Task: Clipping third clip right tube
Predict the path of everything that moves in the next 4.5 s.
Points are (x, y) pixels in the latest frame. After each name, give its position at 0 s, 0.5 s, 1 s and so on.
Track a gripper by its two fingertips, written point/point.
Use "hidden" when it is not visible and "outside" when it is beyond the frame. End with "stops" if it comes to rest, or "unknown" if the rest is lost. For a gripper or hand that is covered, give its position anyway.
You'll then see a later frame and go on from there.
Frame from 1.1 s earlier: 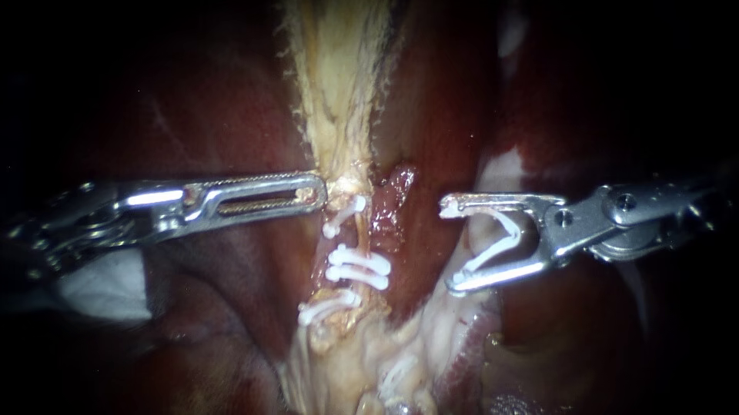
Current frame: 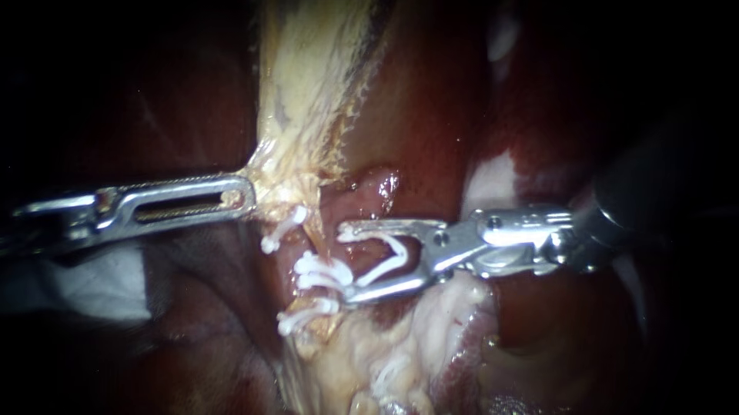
white surgical clip: (373, 258) (320, 252) (321, 257) (339, 253) (347, 252) (332, 261) (319, 265) (316, 250) (313, 235) (311, 224)
right gripper: (338, 228)/(342, 297) (288, 219)/(288, 287) (290, 226)/(288, 294) (306, 225)/(312, 290) (313, 225)/(322, 289) (299, 231)/(306, 298) (287, 236)/(291, 301) (282, 232)/(283, 279) (277, 229)/(275, 256) (273, 226)/(269, 239)

